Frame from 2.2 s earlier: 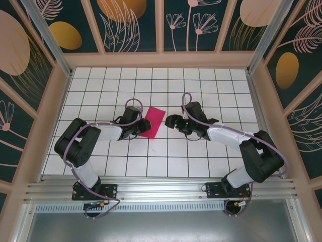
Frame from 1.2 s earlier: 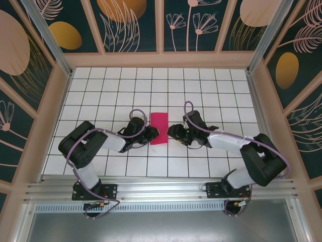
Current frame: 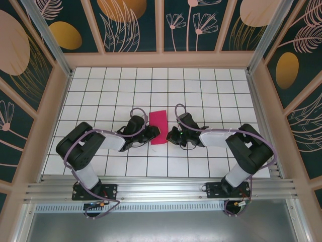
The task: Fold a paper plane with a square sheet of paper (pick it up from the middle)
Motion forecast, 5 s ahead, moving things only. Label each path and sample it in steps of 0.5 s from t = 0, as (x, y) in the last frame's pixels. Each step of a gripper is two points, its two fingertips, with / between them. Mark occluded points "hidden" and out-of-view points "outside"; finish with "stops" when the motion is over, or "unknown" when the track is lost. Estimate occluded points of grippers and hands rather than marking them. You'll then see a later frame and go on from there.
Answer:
pink paper sheet: (158, 127) (164, 130) (165, 131) (166, 131) (164, 129) (164, 128) stops
robot's left gripper: (157, 134)/(160, 132) (162, 125)/(165, 124) (162, 129)/(164, 128) (162, 129)/(164, 128) (162, 129)/(164, 128) (162, 126)/(166, 125) (158, 122)/(161, 121) stops
robot's right gripper: (167, 139)/(167, 139) (172, 141)/(172, 141) (173, 141)/(174, 142) (173, 140)/(173, 140) (168, 135)/(168, 135) (170, 133)/(170, 133) (170, 133)/(170, 133) (168, 130)/(168, 131) (167, 130)/(167, 130) (165, 130)/(165, 130) (164, 131)/(164, 131)

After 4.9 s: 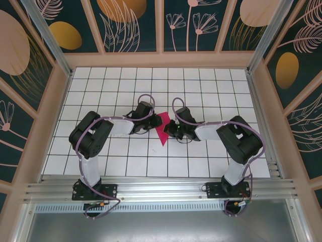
robot's left gripper: (159, 123)/(161, 122) (159, 123)/(161, 122) (159, 123)/(161, 122) (159, 123)/(161, 122) (158, 122)/(161, 121) (150, 121)/(153, 119) (159, 126)/(159, 126) (160, 129)/(160, 129) stops
robot's right gripper: (165, 131)/(165, 131) (163, 129)/(163, 129) (163, 130)/(163, 130) (163, 131)/(163, 131) (161, 130)/(163, 131) (161, 130)/(163, 131) (163, 131)/(163, 131) (163, 131)/(163, 131) (164, 130)/(164, 130) (170, 126)/(173, 127) (168, 129)/(171, 130)

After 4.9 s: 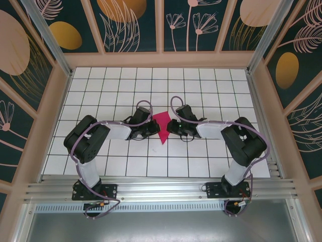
robot's right gripper: (169, 128)/(172, 129) (168, 129)/(170, 130) (168, 129)/(171, 130) (168, 129)/(171, 130) (168, 129)/(171, 130) (167, 127)/(171, 128) (164, 136)/(164, 136) (162, 139)/(162, 139) (163, 140)/(163, 140) (162, 139)/(162, 139) (162, 142)/(163, 142)

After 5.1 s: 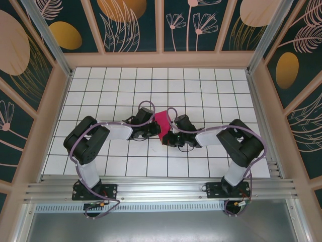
robot's right gripper: (162, 142)/(163, 142) (162, 143)/(162, 143) (162, 142)/(163, 143) (167, 131)/(167, 131) (168, 130)/(168, 130) (168, 130)/(168, 130) (165, 132)/(165, 132) (164, 132)/(165, 132) (163, 131)/(164, 131) stops

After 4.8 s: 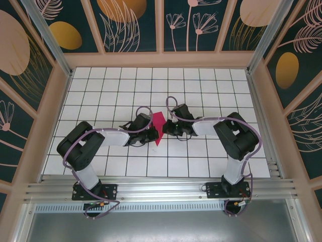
robot's left gripper: (156, 136)/(157, 136) (156, 136)/(157, 136) (156, 136)/(157, 136) (156, 136)/(157, 136) (156, 136)/(157, 136) (157, 135)/(159, 134) (159, 139)/(160, 138) (159, 140)/(160, 139) (156, 144)/(158, 144) stops
robot's right gripper: (163, 130)/(164, 131) (164, 129)/(164, 129) (165, 126)/(165, 126) (166, 121)/(167, 121) (164, 126)/(165, 127) (164, 129)/(165, 129) (164, 129)/(165, 129) (164, 129)/(165, 129) (164, 129)/(165, 130) (162, 126)/(163, 126) (161, 133)/(161, 133)

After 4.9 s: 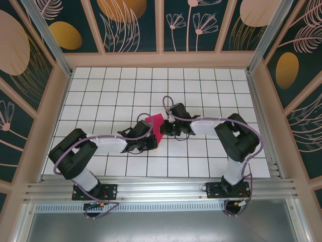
pink paper sheet: (155, 129) (155, 129) (155, 129) (154, 129) (154, 129) (155, 129) (155, 129) (155, 129) (163, 124) (170, 120) (175, 118)
robot's left gripper: (155, 145)/(156, 144) (158, 140)/(160, 140) (158, 143)/(159, 143) (158, 146)/(159, 146) (157, 146)/(158, 146) (159, 131)/(162, 131) (154, 131)/(156, 130) (152, 134)/(154, 133) (151, 134)/(153, 133) (149, 129)/(157, 127) (147, 126)/(161, 125)
robot's right gripper: (160, 131)/(161, 131) (161, 134)/(161, 134) (161, 133)/(161, 133) (160, 133)/(161, 133) (160, 133)/(161, 133) (166, 120)/(170, 121) (166, 127)/(171, 129) (161, 128)/(166, 130) (160, 130)/(161, 130) (168, 123)/(168, 123) (176, 122)/(176, 122)

